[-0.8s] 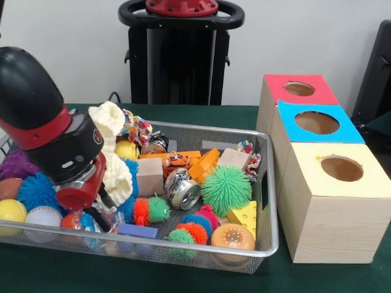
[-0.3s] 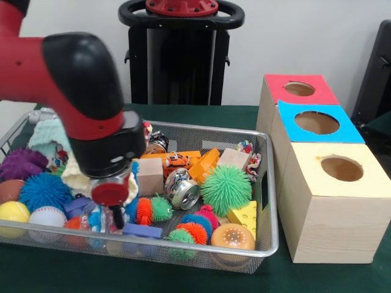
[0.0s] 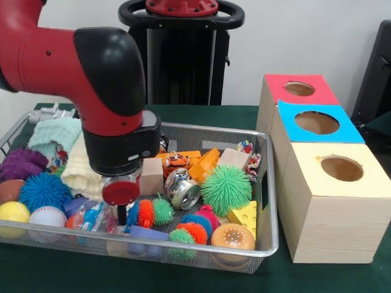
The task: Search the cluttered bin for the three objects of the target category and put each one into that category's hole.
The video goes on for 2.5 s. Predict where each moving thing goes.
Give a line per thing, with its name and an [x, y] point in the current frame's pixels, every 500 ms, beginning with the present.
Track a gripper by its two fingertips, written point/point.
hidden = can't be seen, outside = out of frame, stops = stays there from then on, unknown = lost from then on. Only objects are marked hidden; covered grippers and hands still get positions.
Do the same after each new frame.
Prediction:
cream knitted cloth: [93, 159] [93, 158] [84, 151] [72, 146] [64, 147] [61, 147]
crushed clear plastic bottle: [93, 221] [52, 212] [29, 208] [24, 208] stops
gripper: [120, 217]/[120, 217] [83, 207]/[83, 207] [38, 185]/[38, 185] [15, 162]/[15, 162] outside outside

